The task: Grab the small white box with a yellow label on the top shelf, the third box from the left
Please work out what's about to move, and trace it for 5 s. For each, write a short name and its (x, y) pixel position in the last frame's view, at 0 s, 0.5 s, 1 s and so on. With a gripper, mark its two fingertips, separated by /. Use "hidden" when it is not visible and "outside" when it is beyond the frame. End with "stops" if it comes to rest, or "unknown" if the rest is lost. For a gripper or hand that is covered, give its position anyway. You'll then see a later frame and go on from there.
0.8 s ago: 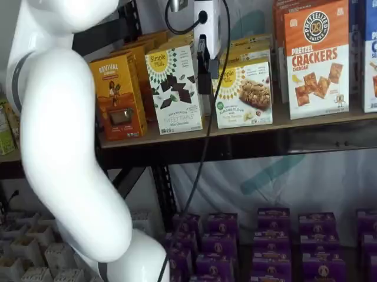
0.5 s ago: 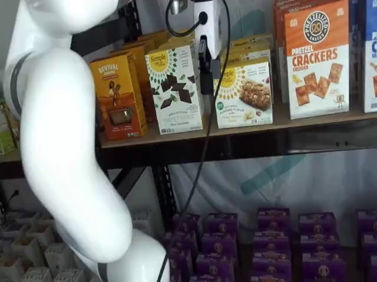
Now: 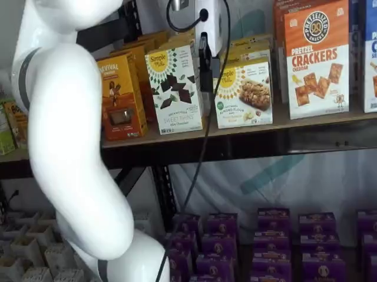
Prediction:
small white box with yellow label: (242, 95) (242, 95) (242, 95) (242, 95) (242, 95) (242, 95) (242, 95) (242, 95) (242, 96) (239, 97) (235, 99)
gripper: (207, 91)/(214, 78) (203, 78)/(211, 63) (208, 72)/(215, 55) (219, 78)/(224, 61) (228, 90)/(233, 73) (230, 96)/(234, 79) (231, 96)/(234, 83) (231, 95)/(234, 85) (232, 94)/(234, 87) (233, 94)/(234, 87) (228, 95)/(230, 89)

